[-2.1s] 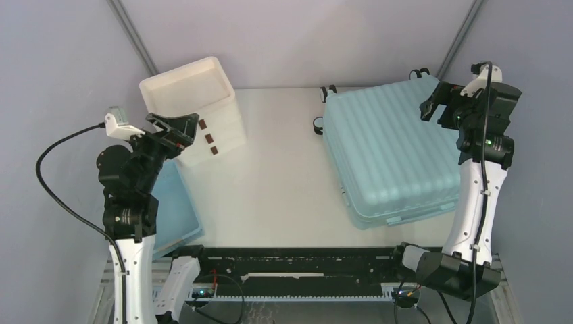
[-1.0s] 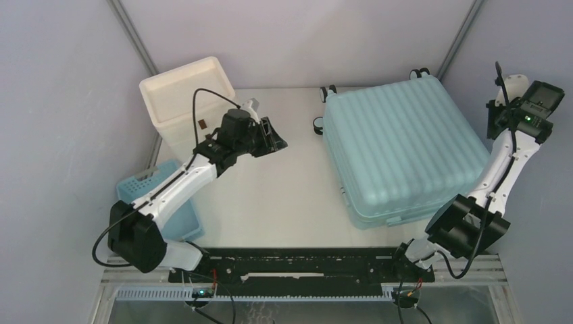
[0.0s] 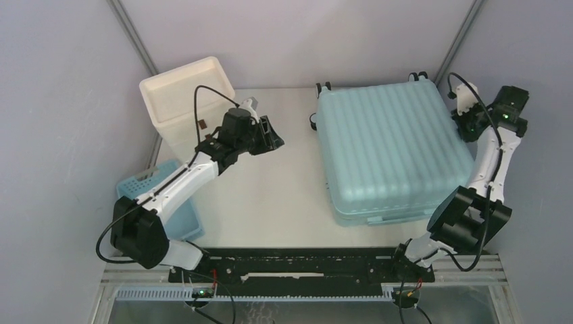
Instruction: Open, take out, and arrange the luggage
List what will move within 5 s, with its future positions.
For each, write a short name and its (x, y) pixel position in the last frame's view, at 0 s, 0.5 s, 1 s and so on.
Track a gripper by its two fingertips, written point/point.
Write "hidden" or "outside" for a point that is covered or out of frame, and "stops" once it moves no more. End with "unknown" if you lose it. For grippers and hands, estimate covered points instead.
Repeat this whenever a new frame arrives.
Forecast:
light blue hard-shell suitcase: (389, 152) (334, 154) (302, 154) (302, 154) (307, 152) (310, 150) (310, 150) (315, 142) (319, 134) (322, 126) (322, 126)
robot's left gripper: (271, 145)/(282, 142) (249, 137)/(263, 133) (226, 133)/(245, 125) (241, 120)/(257, 113) (262, 94)/(273, 86) (252, 74)/(266, 67) (264, 177)/(265, 178) (276, 196)/(277, 196) (283, 172)/(284, 173) (289, 160)/(291, 161) (270, 148)/(278, 153)
robot's right gripper: (455, 133)/(458, 132) (380, 135)/(383, 133) (375, 162)/(385, 154) (372, 171)/(381, 161) (374, 174)/(386, 162) (373, 173)/(385, 160) (386, 157)/(398, 148) (390, 169)/(400, 158) (392, 188)/(400, 176) (378, 195)/(383, 181) (372, 185)/(375, 174)

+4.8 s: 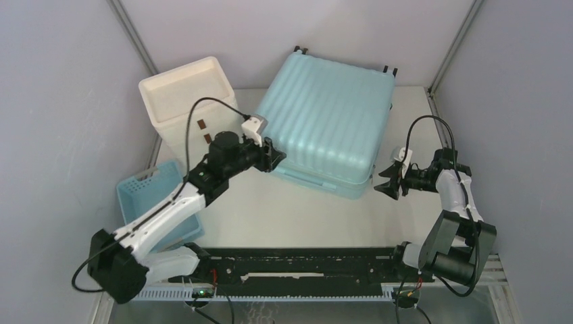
robot's left gripper: (277, 150)/(285, 154) (261, 148)/(270, 152) (251, 149)/(260, 152) (237, 144)/(246, 145) (229, 130)/(236, 130) (239, 138)/(246, 137) (241, 139)/(247, 138) (242, 134)/(248, 134) (240, 138)/(251, 139) (294, 183)/(303, 193) (330, 200)/(341, 208)
robot's right gripper: (374, 187)/(379, 174) (368, 183)/(370, 176) (369, 181)/(370, 178) (372, 180)/(372, 179) (368, 186)/(368, 186) (367, 187)/(367, 187) (357, 194)/(357, 194) (342, 194)/(342, 194) (337, 213)/(344, 198) (372, 191)/(379, 179) (370, 191)/(379, 182)

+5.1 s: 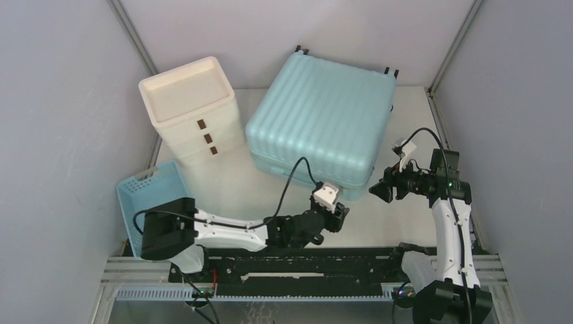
robot's left gripper: (336, 201)/(348, 208) (333, 206)/(346, 209) (332, 196)/(344, 199) (336, 187)/(347, 188) (340, 186)/(347, 187) (340, 187)/(348, 188) (335, 188)/(344, 189) (337, 189)/(343, 190) (340, 191)/(340, 191) (339, 192)/(339, 192) (330, 191)/(330, 191)

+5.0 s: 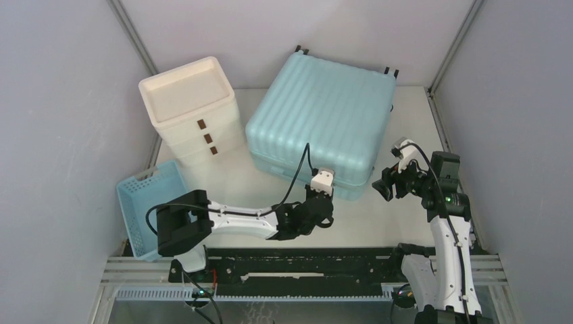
light blue hard-shell suitcase: (322, 126) (322, 126) (322, 126) (322, 126) (322, 126) (322, 126) (322, 126) (322, 126) (331, 131) (345, 138) (345, 138)
robot's left gripper: (329, 191)/(329, 191) (311, 184)/(311, 184) (280, 174)/(280, 174) (252, 163)/(252, 163) (239, 161)/(239, 161) (234, 163)/(247, 162) (233, 181)/(249, 180) (235, 186)/(249, 186) (256, 195)/(269, 200) (270, 202)/(282, 209) (286, 194)/(294, 200)
robot's right gripper: (373, 184)/(386, 174) (373, 184)/(386, 174) (373, 184)/(386, 174) (372, 184)/(385, 174) (372, 185)/(384, 175) (353, 210)/(356, 190) (308, 207)/(308, 189) (301, 189)/(303, 180) (321, 188)/(321, 188) (343, 202)/(343, 202) (344, 203)/(344, 203)

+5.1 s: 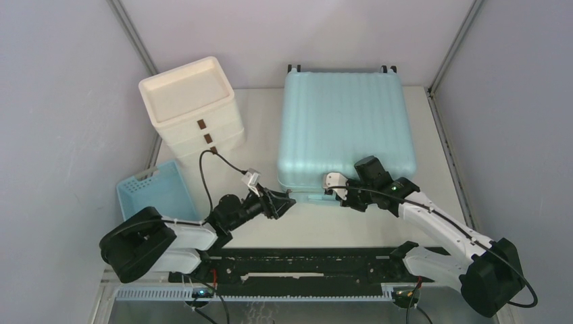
light blue hard-shell suitcase: (345, 138) (345, 138) (345, 138) (348, 140) (351, 143) (354, 145) (358, 146) (360, 147) (364, 148) stops
robot's left gripper: (287, 194)/(295, 199) (293, 195)/(295, 196) (292, 194)/(292, 194) (289, 195)/(289, 195) (285, 198)/(285, 198) (285, 187)/(285, 187) (286, 164)/(286, 164) (285, 139)/(285, 139) (284, 125)/(284, 125) (288, 120)/(288, 120) (263, 102)/(276, 103)
robot's right gripper: (344, 203)/(344, 203) (344, 203)/(344, 203) (344, 203)/(344, 203) (348, 205)/(348, 205) (358, 210)/(358, 210) (363, 211)/(363, 211) (369, 212)/(369, 212) (375, 214)/(375, 214) (380, 215)/(380, 215) (389, 215)/(389, 215) (395, 227)/(394, 216)

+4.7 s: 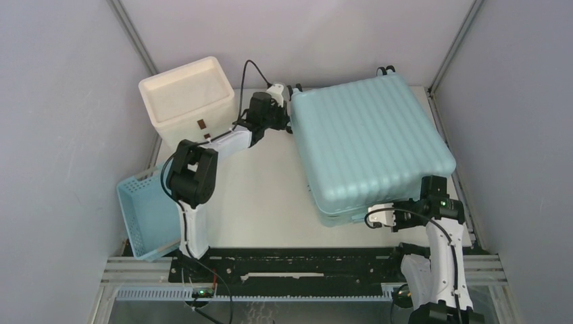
light blue hard-shell suitcase: (368, 149) (368, 149) (368, 149) (368, 149) (368, 149) (365, 153) (362, 157) (361, 156) (362, 153) (368, 149) (378, 157)
robot's left gripper: (284, 118)/(288, 118) (256, 86)/(275, 85) (275, 98)/(288, 85) (285, 99)/(294, 83) (294, 93)/(299, 82) (285, 95)/(285, 95) (277, 105)/(277, 105) (277, 106)/(277, 106) (276, 107)/(276, 107) (276, 116)/(276, 116) (286, 141)/(286, 141)
robot's right gripper: (390, 216)/(390, 214) (397, 236)/(396, 223) (391, 222)/(396, 209) (380, 198)/(390, 185) (381, 182)/(392, 173) (405, 168)/(416, 165) (442, 158)/(449, 158) (453, 174)/(454, 175) (443, 165)/(445, 166) (451, 133)/(461, 135) (407, 135)/(429, 126)

